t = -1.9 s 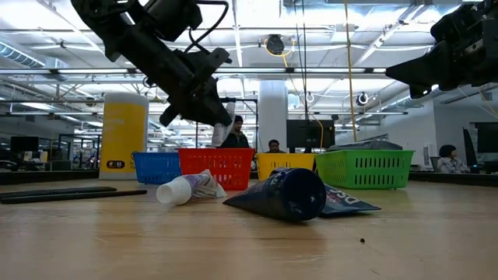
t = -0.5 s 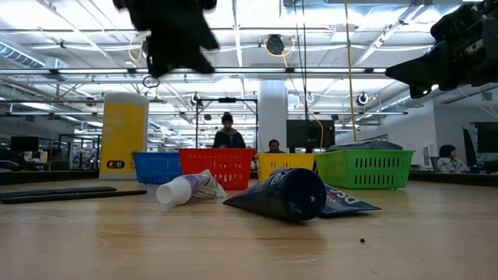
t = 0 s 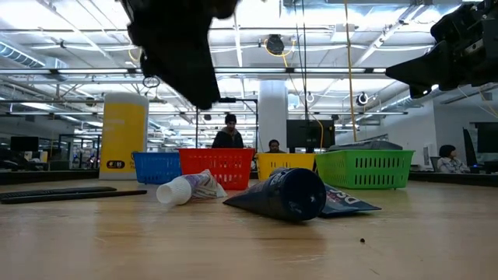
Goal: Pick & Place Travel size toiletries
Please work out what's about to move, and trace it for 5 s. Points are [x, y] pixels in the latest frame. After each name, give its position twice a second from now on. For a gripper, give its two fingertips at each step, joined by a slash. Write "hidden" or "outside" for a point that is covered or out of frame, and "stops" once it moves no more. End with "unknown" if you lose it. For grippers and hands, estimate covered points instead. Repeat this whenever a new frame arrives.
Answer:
white and purple toothpaste tube: [191, 187] [191, 187] [191, 187] [183, 187] [181, 187] [181, 187] [181, 187] [181, 185] [180, 184] [176, 181] [160, 166]
robot's left gripper: [215, 111]/[220, 105] [201, 150]/[226, 139] [186, 203]/[213, 200] [125, 210]/[141, 221] [154, 200]/[163, 212] [183, 200]/[192, 209] [183, 202]/[189, 211] [177, 207]/[180, 211] [179, 208]/[179, 209] [179, 208]/[179, 209] [186, 172]/[187, 172]

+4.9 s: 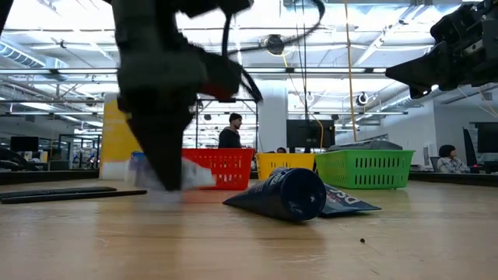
white and purple toothpaste tube: [160, 172] [160, 140] [156, 70] [141, 19] [143, 36] [174, 69] [204, 101] [223, 124] [222, 145] [220, 170] hidden
robot's left gripper: [179, 187]/[180, 187] [179, 155]/[179, 155] [188, 79]/[188, 78] [168, 8]/[167, 6] [169, 17]/[168, 15] [196, 56]/[196, 54] [233, 86]/[234, 84] [236, 128]/[238, 127] [238, 129]/[240, 127] [234, 129]/[246, 122] [228, 78]/[233, 67]

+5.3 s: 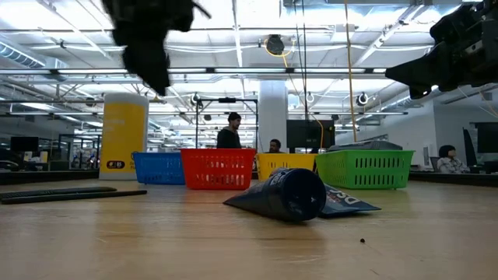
dark blue tube: [282, 195] [282, 195] [282, 195] [285, 197] [294, 198] [298, 198] [297, 198] [286, 196] [267, 193] stops
robot's left gripper: [167, 97]/[170, 88] [162, 53]/[152, 39] [240, 111]/[229, 103] [297, 138]/[273, 153] [284, 175]/[250, 196] [232, 187]/[199, 202] [315, 112]/[301, 123] [268, 195]/[266, 195] [283, 85]/[283, 85] [233, 17]/[233, 17] [222, 27]/[222, 27]
robot's right gripper: [387, 77]/[387, 77] [387, 75]/[387, 75] [386, 65]/[386, 66] [386, 64]/[386, 64] [386, 63]/[386, 63] [386, 63]/[386, 63] [386, 59]/[386, 59] [386, 39]/[386, 40] outside [311, 37]/[310, 38] [267, 135]/[266, 135]

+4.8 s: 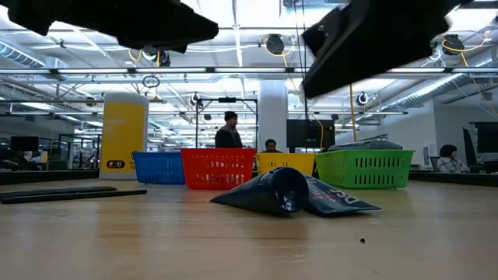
dark blue tube with red and white lettering: [325, 196] [324, 195] [319, 194] [363, 193] [390, 193] [385, 193] [374, 192] [354, 161] [333, 129] [308, 104] [280, 92]
robot's left gripper: [220, 28]/[220, 27] [222, 30]/[221, 29] [223, 32]/[223, 32] [225, 38]/[225, 37] [228, 52]/[227, 51] [229, 53]/[228, 52] [231, 56]/[230, 55] [235, 61]/[234, 60] stops
robot's right gripper: [290, 93]/[290, 94] [277, 163]/[276, 163] [268, 187]/[268, 187] [306, 147]/[306, 147] [387, 131]/[345, 133] [408, 193]/[354, 184] [411, 226]/[361, 213] [368, 215]/[339, 207] [342, 196]/[333, 193] [290, 83]/[288, 85] [274, 98]/[277, 99]

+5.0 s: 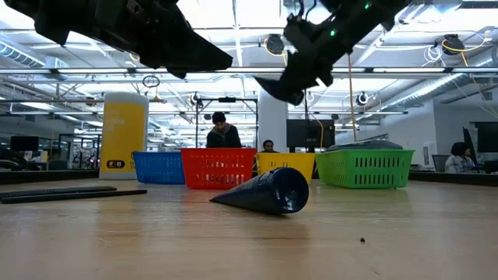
dark blue tube with red and white lettering: [280, 90] [281, 113] [286, 123] [287, 128] [285, 142] [283, 171] hidden hidden hidden hidden hidden
robot's left gripper: [235, 61]/[235, 61] [234, 61]/[234, 60] [234, 61]/[234, 60] [234, 61]/[234, 61] [234, 61]/[234, 61] [234, 61]/[234, 59] [243, 59]/[239, 54] [289, 117]/[243, 127] [286, 178]/[231, 199] [296, 173]/[253, 191] [296, 191]/[253, 208]
robot's right gripper: [273, 95]/[277, 97] [275, 120]/[278, 121] [278, 124]/[282, 125] [282, 137]/[285, 137] [279, 133]/[283, 134] [267, 117]/[274, 119] [263, 14]/[265, 28] outside outside [363, 25]/[353, 43] [382, 56]/[371, 72]

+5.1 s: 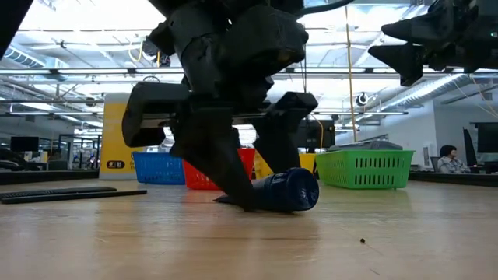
dark blue tube: [272, 192] [270, 192] [271, 122] [263, 37] [274, 38] [284, 51] hidden hidden hidden hidden hidden
robot's left gripper: [293, 204]/[247, 221] [268, 219]/[238, 224] [271, 161]/[268, 162] [277, 31]/[277, 32] [291, 24]/[291, 23] [282, 67]/[283, 66] [289, 117]/[289, 116] [288, 129]/[291, 128] [285, 122]/[298, 117] [219, 78]/[226, 73] [103, 146]/[115, 145]

